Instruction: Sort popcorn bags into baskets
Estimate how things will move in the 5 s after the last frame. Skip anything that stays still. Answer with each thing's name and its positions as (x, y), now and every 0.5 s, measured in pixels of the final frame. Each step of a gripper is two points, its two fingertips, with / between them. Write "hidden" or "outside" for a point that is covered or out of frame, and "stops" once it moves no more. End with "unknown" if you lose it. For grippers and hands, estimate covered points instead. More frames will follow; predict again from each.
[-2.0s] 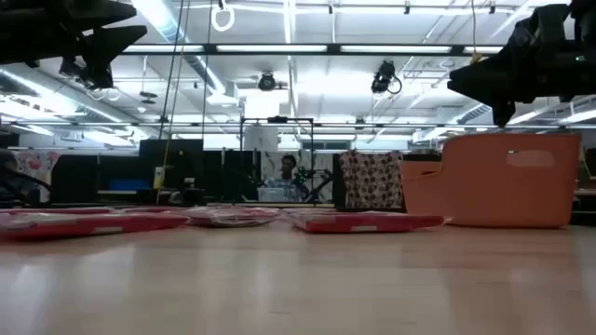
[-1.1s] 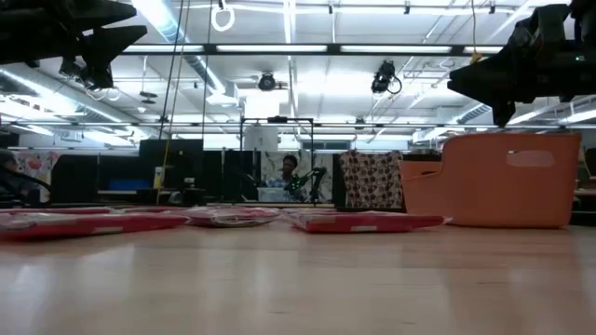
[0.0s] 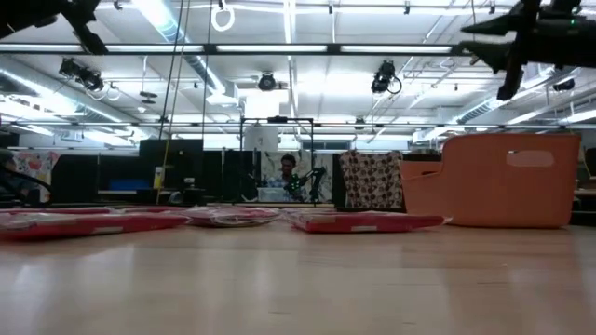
red popcorn bag: (250, 213) (250, 213) (250, 213) (250, 213) (250, 213) (250, 213) (250, 213) (250, 213) (251, 197) (264, 138) (314, 82)
robot's right gripper: (460, 28)/(458, 41) outside (363, 14)/(366, 24) (305, 75)/(311, 85) (266, 131)/(278, 137) (222, 157)/(236, 159) (221, 199)/(234, 195) (242, 217)/(250, 213) (248, 203)/(248, 203) (265, 86)/(265, 86) (325, 29)/(325, 29)

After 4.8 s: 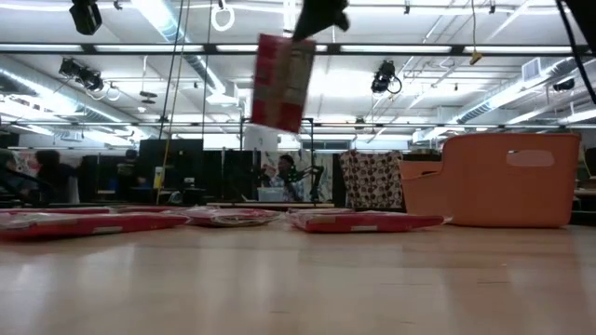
red popcorn bag: (282, 83) (361, 82) (422, 100) (444, 142) (444, 163) hidden hidden hidden hidden hidden hidden
robot's left gripper: outside outside outside outside outside outside outside (135, 17)/outside stops
robot's right gripper: (294, 38)/(294, 38) (382, 35)/(382, 35) (426, 56)/(426, 56) (445, 111)/(445, 111) (460, 147)/(460, 147) (477, 142)/(478, 144) (404, 94)/(407, 101) (359, 120)/(363, 131) (362, 158)/(359, 168) (391, 194)/(377, 194) (422, 208)/(398, 203)

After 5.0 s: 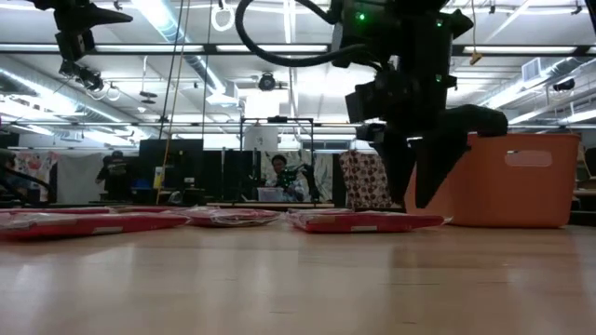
red popcorn bag: (369, 222) (373, 222) (363, 220) (346, 173) (360, 123) (407, 121) (461, 140) hidden hidden hidden hidden
robot's right gripper: (422, 208)/(398, 203) (435, 229)/(412, 221) (419, 231)/(412, 228) (389, 178)/(388, 178) (403, 112)/(402, 112) (408, 94)/(409, 94) (472, 127)/(474, 126) (476, 166)/(485, 165) (415, 122)/(428, 125) (366, 156)/(367, 158) (382, 216)/(372, 212)

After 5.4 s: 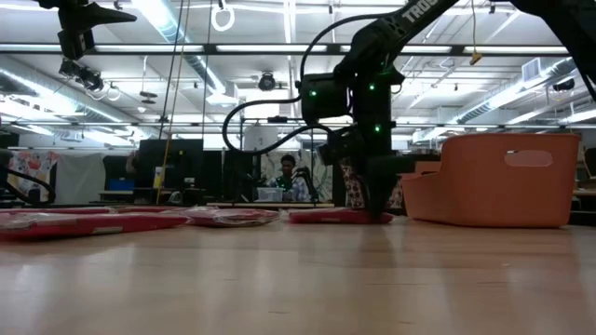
red popcorn bag: (339, 217) (353, 199) (369, 194) (381, 219) stops
red popcorn bag: (230, 217) (230, 217) (230, 217) (230, 217) (230, 217) (230, 217) (229, 217) (222, 215) (222, 208) (270, 176) (336, 140)
robot's left gripper: (137, 20)/outside (137, 19)/outside (133, 6)/outside (134, 7)/outside (133, 10)/outside (133, 13)/outside (136, 16)/outside (134, 13)/outside stops
robot's right gripper: (375, 220)/(371, 217) (388, 192)/(388, 192) (394, 109)/(394, 109) (389, 84)/(391, 87) (298, 131)/(304, 140) (225, 181)/(233, 183) (195, 204)/(210, 197) (230, 225)/(239, 220) (249, 207)/(249, 207) (286, 142)/(286, 142) (340, 103)/(340, 103)

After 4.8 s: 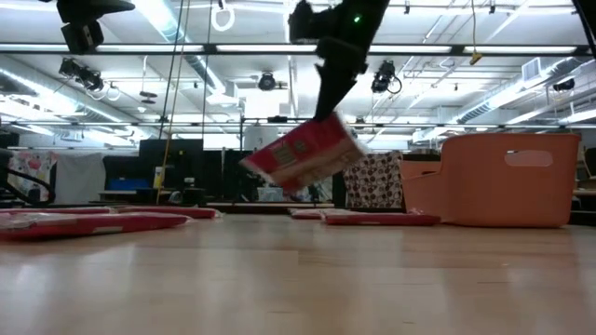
red popcorn bag: (304, 154) (384, 119) (452, 138) hidden hidden hidden hidden hidden hidden hidden hidden
robot's right gripper: (318, 120)/(318, 120) (386, 86)/(386, 86) (443, 98)/(443, 98) (468, 153)/(472, 151) (385, 125)/(391, 126) (375, 172)/(370, 172) (379, 218)/(370, 212) (368, 216)/(366, 215) (379, 210)/(375, 208) (422, 223)/(409, 218) (408, 225)/(404, 223)

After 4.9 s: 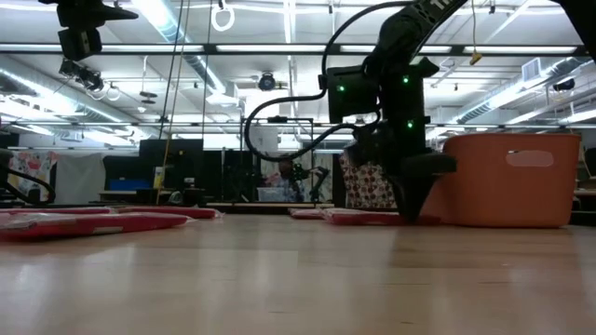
red popcorn bag: (383, 218) (371, 212) (344, 155) (379, 127) (440, 148) (477, 160) hidden hidden hidden hidden hidden
robot's left gripper: (139, 18)/outside (139, 18)/outside (138, 19)/outside (139, 18)/outside (135, 15)/outside (135, 15)/outside (134, 14)/outside (137, 27)/(136, 3) (138, 29)/(138, 4) stops
robot's right gripper: (411, 226)/(405, 222) (398, 212)/(398, 212) (366, 148)/(366, 148) (397, 117)/(397, 117) (462, 130)/(463, 130) (495, 168)/(501, 167) (440, 165)/(460, 167) (365, 127)/(369, 127) (352, 190)/(349, 182) (346, 211)/(338, 200) (342, 220)/(333, 209)

